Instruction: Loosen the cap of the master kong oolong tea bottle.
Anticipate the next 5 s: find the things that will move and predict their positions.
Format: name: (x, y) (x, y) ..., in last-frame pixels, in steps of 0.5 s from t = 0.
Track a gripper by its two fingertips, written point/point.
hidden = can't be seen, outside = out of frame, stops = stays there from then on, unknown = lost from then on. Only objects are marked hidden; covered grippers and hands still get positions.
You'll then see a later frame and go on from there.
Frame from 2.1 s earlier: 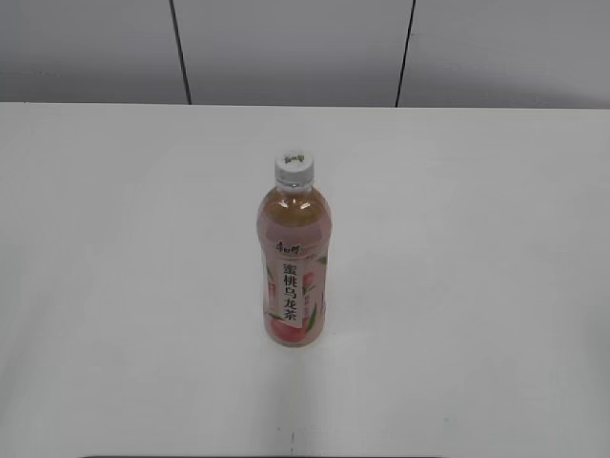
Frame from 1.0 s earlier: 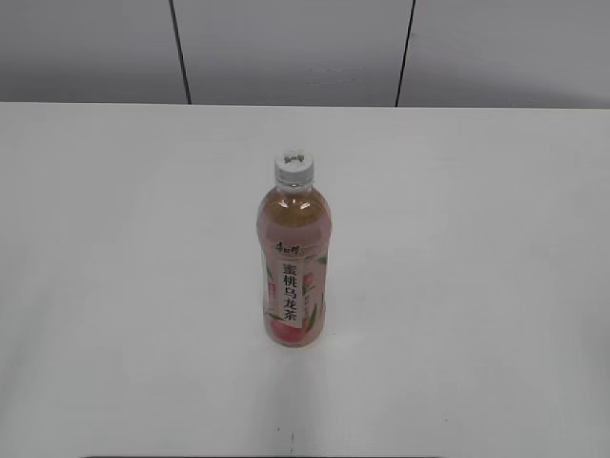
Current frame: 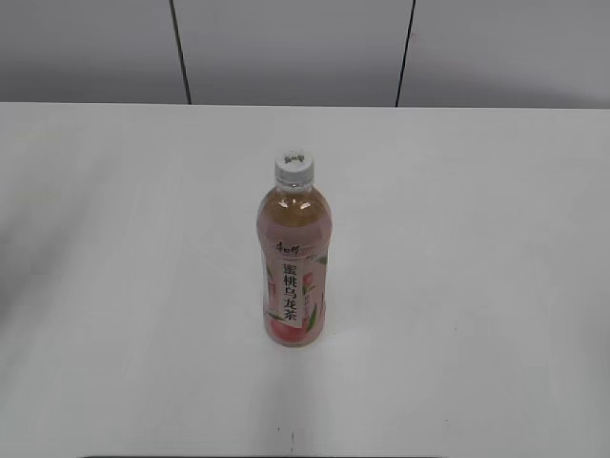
robot's left gripper: outside (13, 90)/(59, 91) (75, 150)/(114, 156) (123, 167)/(164, 187) (183, 214)/(210, 256) (222, 218)/(244, 266) (255, 197)/(277, 246) (294, 218)/(315, 265) (304, 217)/(326, 261) (308, 224)/(324, 256) (308, 224)/(324, 256)

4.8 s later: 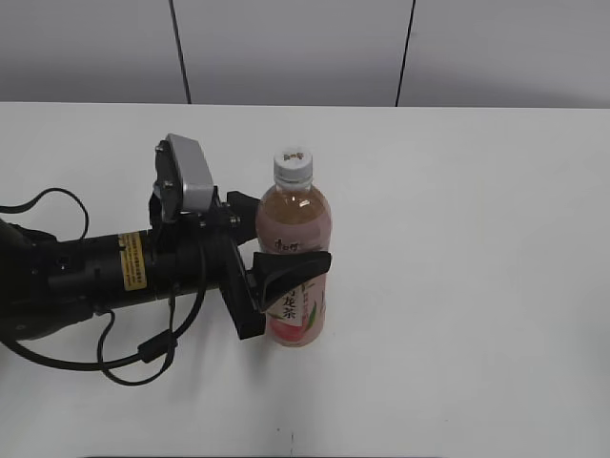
robot's right gripper: outside outside outside (584, 122)/outside (416, 64)/(439, 47) (288, 97)/(318, 82) (283, 161)/(318, 150) (278, 163)/(313, 152) (278, 172)/(310, 160) (284, 165)/(304, 151) (298, 168)/(287, 142)

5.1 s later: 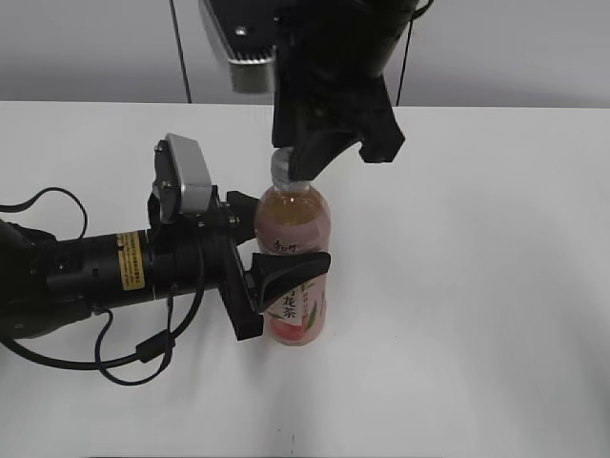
robot's right gripper: (298, 167)/(283, 142) (287, 156)/(283, 153) (299, 161)/(281, 105) (258, 151)/(291, 119) (272, 155)/(320, 136) (269, 168)/(310, 153) (279, 179)/(304, 166) (290, 184)/(295, 161) (306, 182)/(278, 161) (314, 169)/(280, 163) (318, 161)/(285, 160)

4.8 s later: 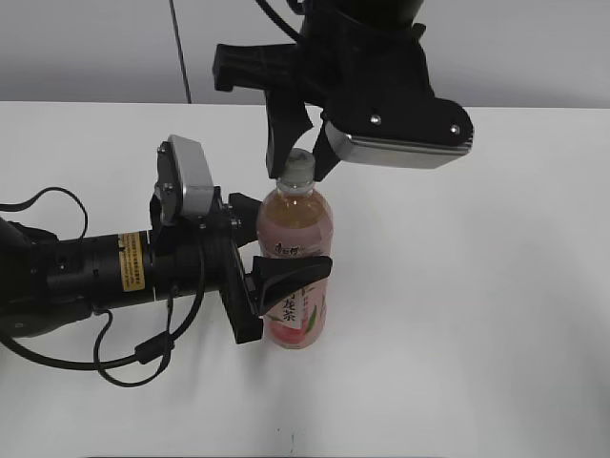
white bottle cap: (296, 165) (298, 164) (304, 162) (313, 146) (350, 144) (416, 177) (479, 215) (486, 281) (483, 298) stops
robot's right gripper: (316, 163)/(283, 162) (319, 157)/(288, 159) (319, 153)/(290, 159) (324, 148)/(295, 154) (332, 119)/(302, 123) (410, 121)/(382, 106) (490, 226)/(474, 207) (501, 283)/(491, 267) (489, 279)/(484, 245) (501, 79)/(539, 52) (499, 41)/(546, 27)

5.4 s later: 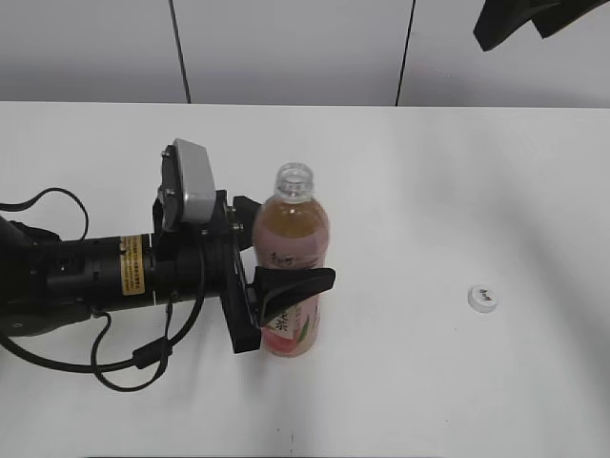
robot's left gripper: (315, 234)/(329, 273) (314, 233)/(330, 281) (309, 196)/(330, 244) (300, 122)/(326, 168) (266, 40)/(299, 79) outside outside/(228, 3) outside/(231, 33) outside/(148, 28) outside/(20, 105) outside
robot's right gripper: (492, 40)/(539, 27) (492, 41)/(538, 28) (492, 41)/(538, 28) (526, 34)/(574, 19) outside outside stops

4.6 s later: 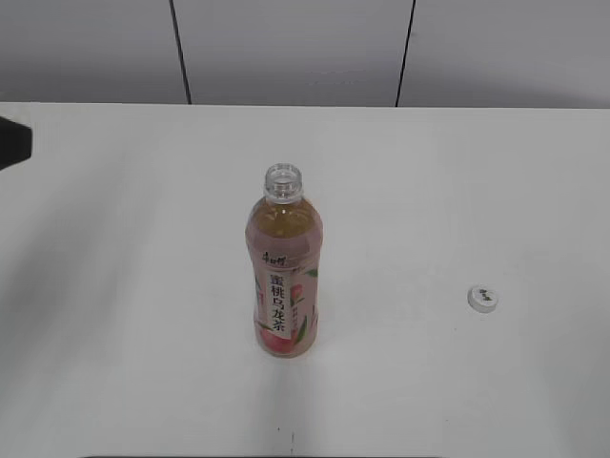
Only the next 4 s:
robot's left gripper: outside/(3, 127) outside stops

